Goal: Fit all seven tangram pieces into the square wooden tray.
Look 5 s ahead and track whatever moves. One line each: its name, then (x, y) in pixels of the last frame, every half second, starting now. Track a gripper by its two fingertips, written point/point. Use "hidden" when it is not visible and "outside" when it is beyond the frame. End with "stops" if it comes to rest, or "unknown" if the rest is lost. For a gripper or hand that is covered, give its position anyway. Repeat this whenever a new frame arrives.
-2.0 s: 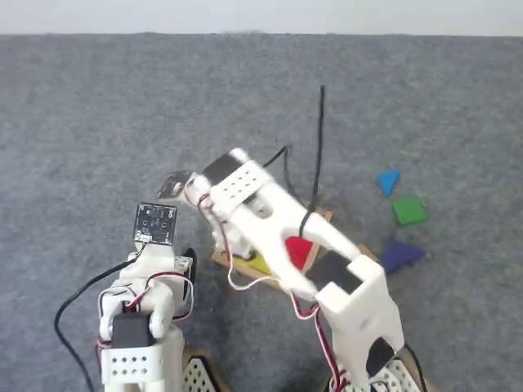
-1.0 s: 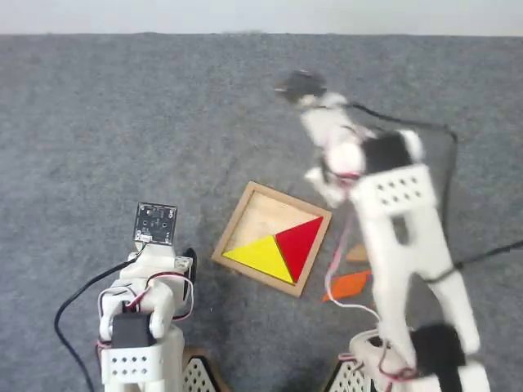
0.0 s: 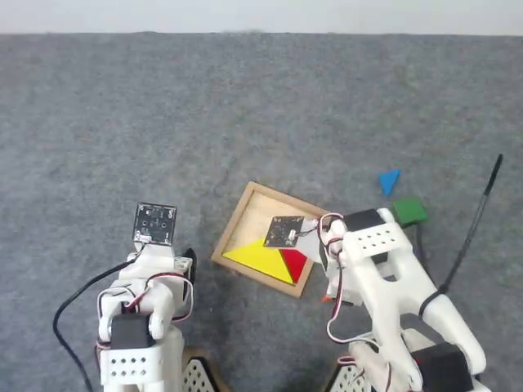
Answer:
orange parallelogram: (347, 285) (346, 286) (343, 272) (340, 258) (337, 247) hidden (290, 214) stops
right gripper: (343, 296)/(353, 268) (344, 299)/(351, 273) (340, 283)/(348, 259) (335, 267)/(344, 245) (323, 250)/(333, 230) (282, 230)/(290, 210) (283, 223)/(291, 202) (312, 208)/(322, 187) (346, 191)/(359, 169) (384, 227)/(400, 207) (375, 273)/(393, 253)

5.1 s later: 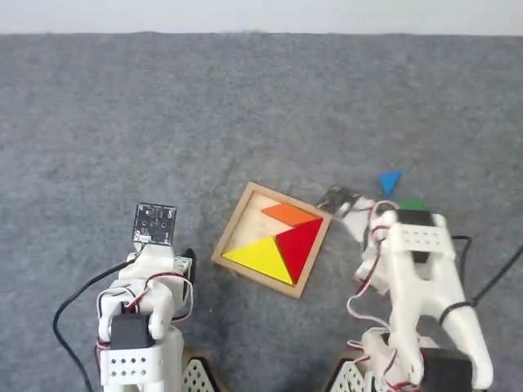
small tan triangle: (372, 282) hidden (385, 288) hidden hidden hidden hidden hidden (405, 243) stops
right gripper: (371, 282)/(389, 261) (366, 292)/(379, 266) (373, 281)/(391, 260) (378, 286)/(397, 267) (382, 294)/(402, 276) (388, 277)/(410, 264) (394, 261)/(418, 252) (398, 246)/(423, 240) (396, 238)/(420, 228) stops

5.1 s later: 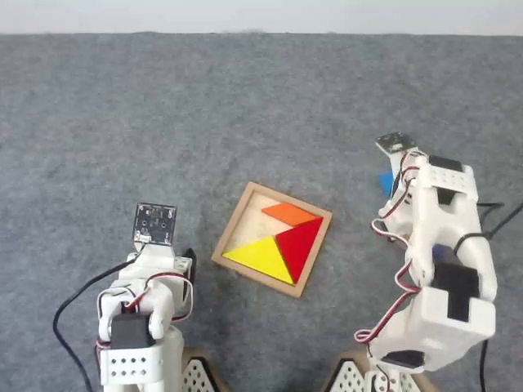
small tan triangle: (405, 243) (401, 252) (396, 264) (393, 270) (390, 276) hidden hidden (400, 283) (400, 283) hidden hidden
dark blue triangle: (434, 254) (438, 247) (440, 244) hidden hidden hidden hidden (440, 244) hidden hidden hidden
right gripper: (395, 239)/(419, 228) (393, 236)/(418, 225) (390, 242)/(415, 233) (383, 253)/(406, 242) (372, 263)/(393, 249) (374, 279)/(394, 261) (385, 275)/(407, 259) (395, 258)/(420, 250) (385, 273)/(409, 263) (394, 282)/(418, 274) (400, 290)/(423, 282)

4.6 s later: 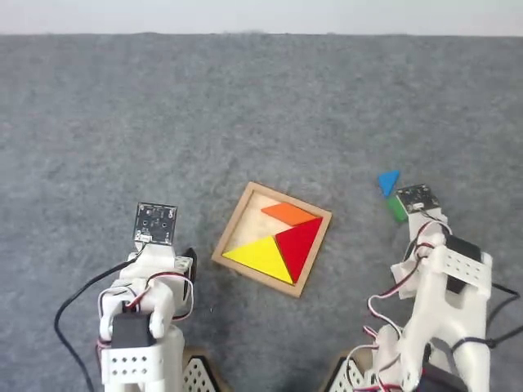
right gripper: (397, 283)/(421, 276) (400, 291)/(423, 284) (404, 298)/(425, 291) (407, 303)/(425, 296) (409, 309)/(425, 300) (410, 313)/(425, 304) (412, 317)/(426, 308) (401, 292)/(415, 283) (387, 259)/(402, 250) (373, 227)/(389, 218) (306, 224)/(320, 213)

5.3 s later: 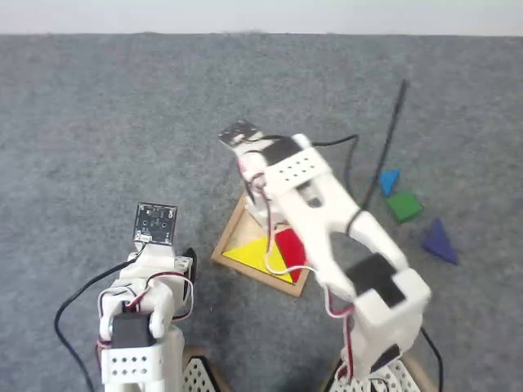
small tan triangle: (277, 221) (268, 226) (268, 226) (267, 225) (266, 224) (265, 222) hidden hidden (286, 222) stops
right gripper: (270, 225)/(284, 213) (259, 230)/(274, 219) (261, 234)/(272, 219) (258, 233)/(269, 218) (254, 232)/(266, 217) (250, 230)/(263, 215) (236, 231)/(249, 217) (246, 231)/(259, 218) (274, 219)/(288, 208) (334, 189)/(351, 179) (389, 205)/(411, 194)

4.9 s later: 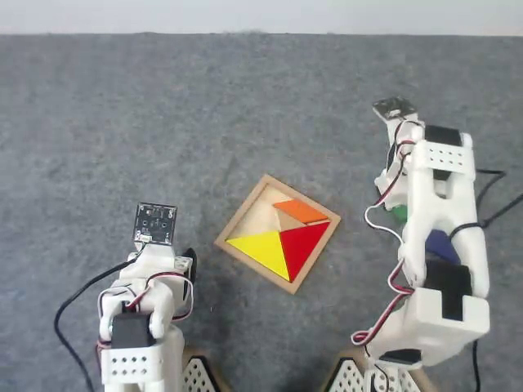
green square: (404, 207) hidden hidden hidden hidden hidden (264, 215) (262, 214) (258, 215) stops
right gripper: (389, 203)/(411, 194) (388, 212)/(412, 198) (387, 220)/(413, 202) (372, 216)/(395, 196) (324, 210)/(346, 190) (285, 213)/(308, 194) (252, 221)/(275, 204) (248, 218)/(276, 208) (243, 218)/(273, 211) stops

